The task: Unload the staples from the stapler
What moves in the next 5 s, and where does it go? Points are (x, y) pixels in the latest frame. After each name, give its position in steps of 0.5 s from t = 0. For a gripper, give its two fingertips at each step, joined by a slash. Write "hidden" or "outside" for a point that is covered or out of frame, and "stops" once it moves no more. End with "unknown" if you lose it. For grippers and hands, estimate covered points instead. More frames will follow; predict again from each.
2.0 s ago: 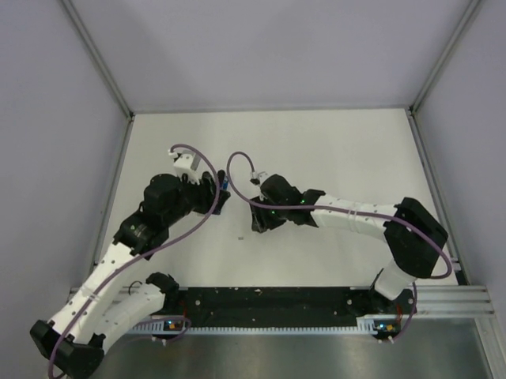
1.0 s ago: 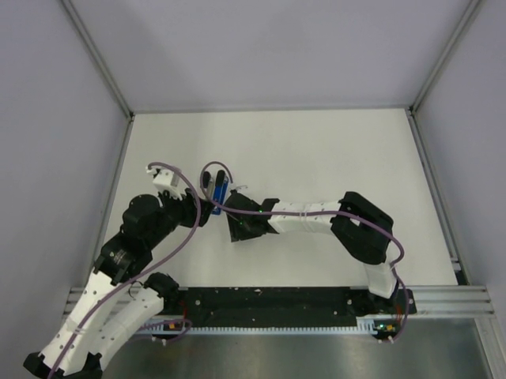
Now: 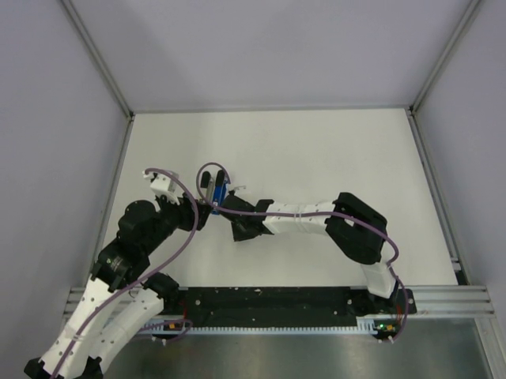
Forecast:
robot's left gripper: (198, 201)/(212, 204) (198, 201)/(212, 204) (203, 200)/(217, 203) (207, 197)/(221, 201) (214, 197)/(227, 200) (215, 197)/(228, 200) (215, 197)/(229, 200) (216, 197)/(230, 200) (228, 201)/(241, 204) (253, 219)/(263, 222) (275, 217)/(284, 218)
robot's right gripper: (237, 237)/(240, 236) (240, 236)/(243, 236) (274, 219)/(277, 219) (317, 195)/(320, 195) (324, 195)/(327, 196) (325, 200)/(328, 201) (321, 202)/(329, 204) (322, 198)/(331, 201) (329, 198)/(344, 200) (335, 199)/(344, 201) (332, 201)/(340, 202)

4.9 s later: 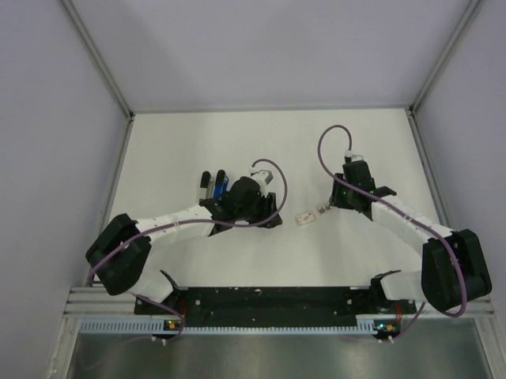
robot's left gripper: (271, 219)/(281, 221) (282, 214)/(292, 214) (286, 214)/(296, 214) (288, 213)/(297, 213) (289, 213)/(298, 213) (290, 214)/(299, 214) (291, 214)/(300, 213) (291, 214)/(300, 214) (292, 216)/(300, 215) (294, 219)/(294, 219) (292, 225)/(292, 225)
robot's right gripper: (332, 200)/(340, 201) (333, 204)/(337, 204) (333, 204)/(337, 204) (331, 204)/(334, 204) (330, 204)/(331, 205) (330, 206)/(331, 206) (333, 206)/(333, 206) (330, 204)/(330, 204) (329, 205)/(329, 205) (333, 206)/(333, 206) (332, 208)/(332, 208)

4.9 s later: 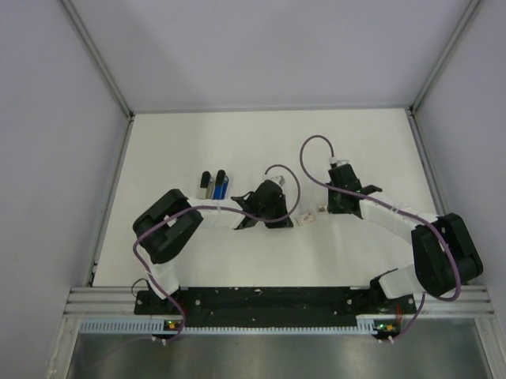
small strip of staples: (327, 208) (325, 210) (325, 212) (324, 215) (323, 218) hidden hidden hidden hidden hidden hidden
white staple box sleeve: (305, 219) (305, 219) (306, 219) (306, 219) (306, 219) (306, 221) (307, 222) (309, 225) (309, 228) (306, 230) (306, 231)
small staple box tray: (324, 209) (322, 211) (322, 212) (321, 215) (320, 218) (319, 220) (321, 224) (322, 227) (323, 231) (325, 235) (324, 238)
robot's right gripper: (333, 208)/(333, 208) (330, 209)/(330, 209) (330, 210)/(330, 210) (330, 216)/(330, 216) (329, 218)/(329, 218) (329, 220)/(329, 220) (330, 225)/(330, 225) (331, 228)/(331, 228) (332, 231)/(332, 231) (334, 235)/(334, 235) (334, 238)/(334, 238)

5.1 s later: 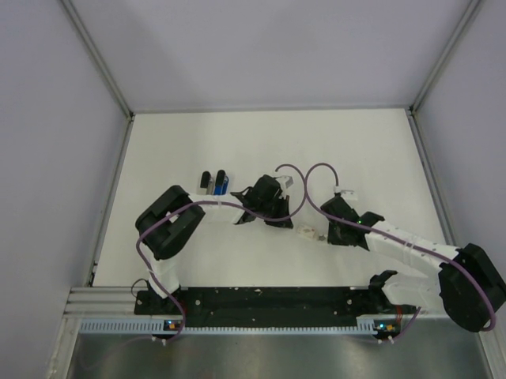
small staple box tray: (324, 238) (323, 237) (322, 235) (322, 232) (322, 231) (323, 230) (322, 228) (320, 228) (320, 232) stops
robot's right gripper: (334, 238)/(334, 238) (334, 238)/(334, 238) (333, 237)/(333, 237) (332, 233)/(332, 233) (332, 230)/(332, 230) (334, 229)/(334, 229) (332, 228)/(332, 228) (330, 228)/(330, 228) (331, 233)/(331, 233) (329, 235)/(329, 235) (326, 236)/(326, 236)

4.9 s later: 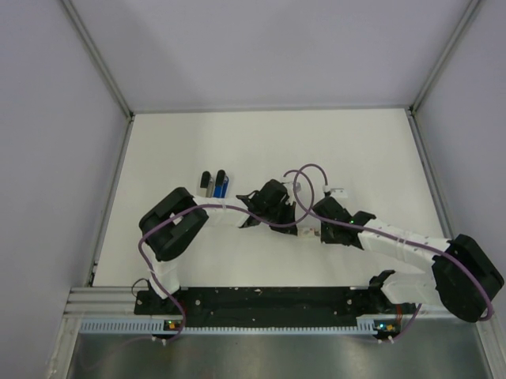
white staple box sleeve: (307, 232) (308, 235) (308, 238) (307, 240) (307, 241) (302, 242) (301, 242) (303, 240) (304, 239) (305, 242) (306, 243)
small staple box tray: (319, 234) (320, 236) (321, 242) (321, 243) (320, 243) (314, 244) (307, 243) hidden hidden hidden hidden
robot's right gripper: (326, 236)/(326, 236) (328, 238)/(328, 238) (331, 242)/(331, 242) (329, 243)/(330, 243) (328, 242)/(328, 242) (319, 243)/(319, 243) (312, 241)/(312, 241) (312, 240)/(317, 240) (313, 234)/(318, 234) (317, 241)/(323, 241) (317, 240)/(323, 241)

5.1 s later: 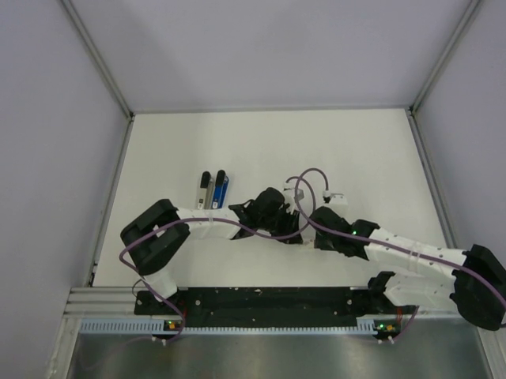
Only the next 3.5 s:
robot's left gripper: (298, 239)/(302, 241) (291, 240)/(291, 240) (294, 242)/(294, 242) (297, 243)/(297, 243) (297, 243)/(298, 243) (289, 234)/(294, 237) (271, 208)/(283, 213) (228, 183)/(257, 193)
robot's right gripper: (317, 239)/(324, 240) (324, 241)/(324, 241) (319, 241)/(319, 241) (315, 241)/(315, 241) (316, 241)/(318, 241) (315, 223)/(329, 223) (310, 197)/(336, 197) (313, 178)/(344, 178)

